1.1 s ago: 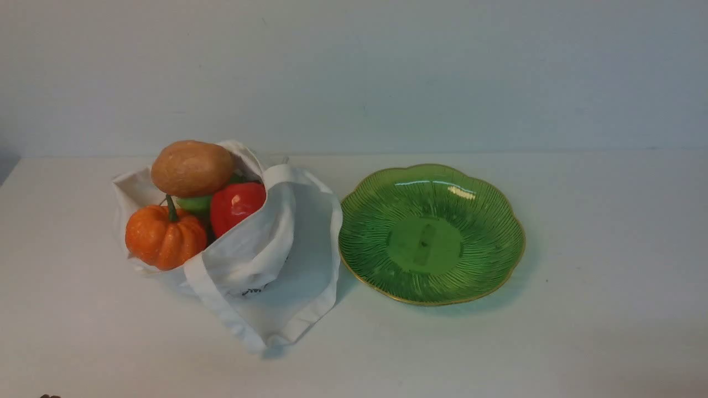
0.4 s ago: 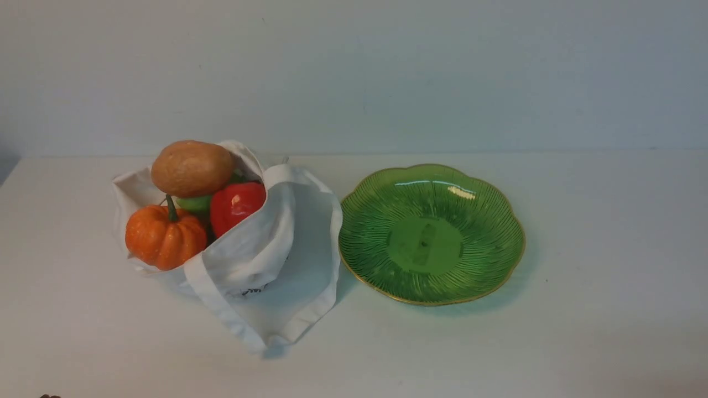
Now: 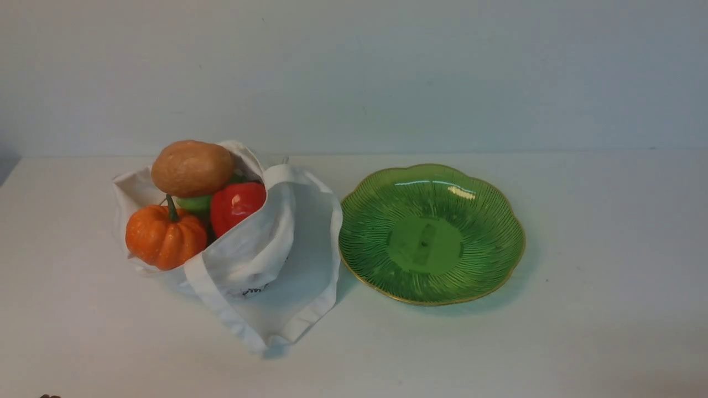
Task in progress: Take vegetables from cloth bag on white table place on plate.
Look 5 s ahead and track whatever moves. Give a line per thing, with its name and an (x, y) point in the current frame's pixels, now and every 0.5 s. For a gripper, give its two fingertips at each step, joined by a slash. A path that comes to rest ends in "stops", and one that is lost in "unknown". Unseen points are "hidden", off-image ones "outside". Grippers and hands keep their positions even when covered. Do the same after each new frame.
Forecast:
small orange pumpkin: (166, 235) (166, 235) (166, 235) (166, 235) (166, 235) (167, 237) (158, 230) (147, 206) (262, 205) (403, 214) (385, 216)
red bell pepper: (238, 211) (238, 211) (238, 211) (238, 211) (238, 211) (239, 211) (236, 213) (225, 217) stops
robot's left gripper: outside (52, 382)/(52, 382) outside (106, 228)/(106, 228) (136, 213)/(158, 215) (147, 200)/(190, 206) (169, 202)/(172, 203) (146, 172)/(149, 172) (292, 168)/(295, 169) (426, 185)/(431, 186) (412, 191)/(441, 204)

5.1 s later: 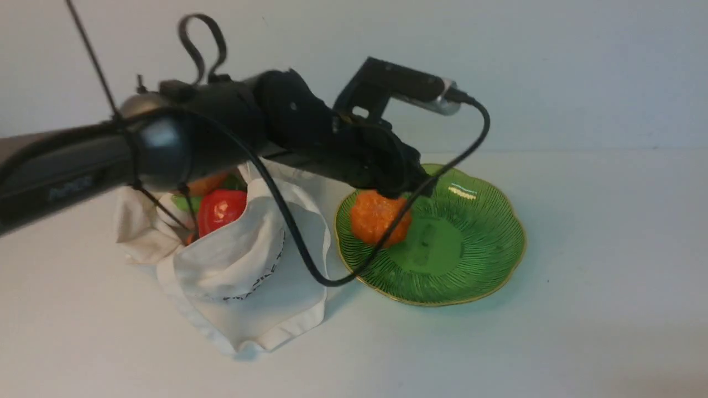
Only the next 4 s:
robot's left gripper: (403, 173)/(423, 182) (281, 32)/(282, 32) (148, 145)/(148, 145) (110, 195)/(111, 196) (60, 193)/(61, 193) (1, 342)/(1, 342) outside stops

